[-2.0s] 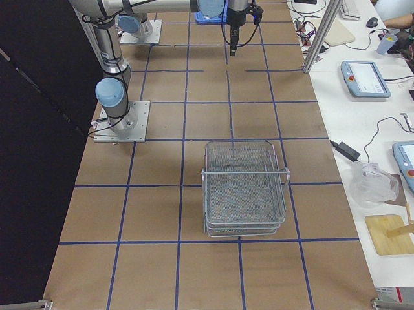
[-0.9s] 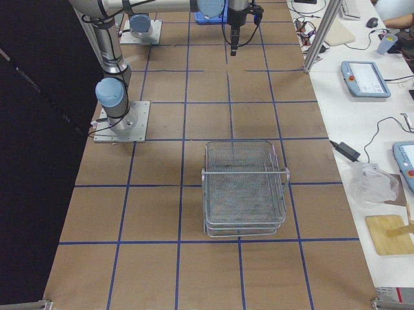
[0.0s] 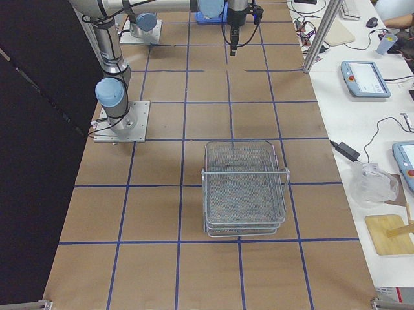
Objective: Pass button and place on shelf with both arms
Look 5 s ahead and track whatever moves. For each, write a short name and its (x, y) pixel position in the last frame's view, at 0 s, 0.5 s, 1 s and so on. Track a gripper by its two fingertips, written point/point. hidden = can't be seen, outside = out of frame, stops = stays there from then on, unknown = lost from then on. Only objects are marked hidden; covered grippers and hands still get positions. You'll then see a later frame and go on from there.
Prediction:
robot's left gripper: (227, 4)/(223, 10) (226, 7)/(222, 12) (224, 8)/(221, 12) (222, 9)/(220, 12) (222, 8)/(220, 10) (220, 4)/(219, 6) (217, 9)/(218, 10) (216, 21)/(220, 21) (221, 22)/(227, 20) stops

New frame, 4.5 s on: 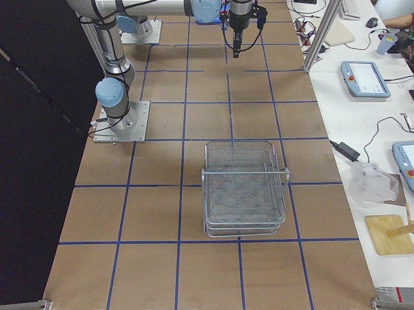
red and blue push button: hidden hidden hidden hidden (221, 24) (223, 22) (224, 21) (223, 19) (220, 17) (218, 16) (215, 14)
robot's left gripper: (221, 20)/(229, 19) (219, 20)/(227, 19) (219, 19)/(227, 18) (219, 19)/(227, 19) (218, 20)/(226, 19) (221, 17)/(229, 17) (222, 16)/(230, 15) (221, 15)/(229, 14) (217, 13)/(226, 12) (216, 12)/(224, 11) (213, 8)/(221, 7)
robot's right gripper: (237, 43)/(236, 57) (230, 41)/(235, 56) (219, 34)/(233, 48) (215, 26)/(235, 32) (214, 19)/(235, 18) (206, 23)/(227, 20) (206, 20)/(226, 17) (208, 19)/(228, 15) (209, 21)/(229, 20) (209, 19)/(228, 20) (208, 17)/(227, 19)

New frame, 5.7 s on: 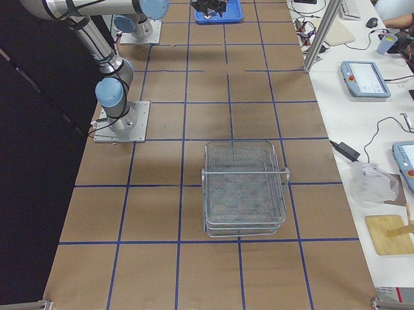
red and blue push button: (210, 12) (210, 12) (211, 12) (229, 49) (243, 101) (245, 137) (240, 155) stops
robot's left gripper: (210, 6)/(218, 4) (208, 4)/(219, 3) (207, 2)/outside (219, 12)/(236, 7) (216, 15)/(228, 14) outside/(216, 6) outside outside stops
robot's right gripper: (207, 15)/(223, 15) (211, 16)/(220, 16) (212, 18)/(220, 18) (225, 54)/(234, 55) (244, 109)/(252, 112) (240, 150)/(248, 154) (233, 162)/(241, 168) (230, 142)/(246, 154) (231, 91)/(243, 103) (227, 53)/(231, 66) (224, 43)/(224, 57)

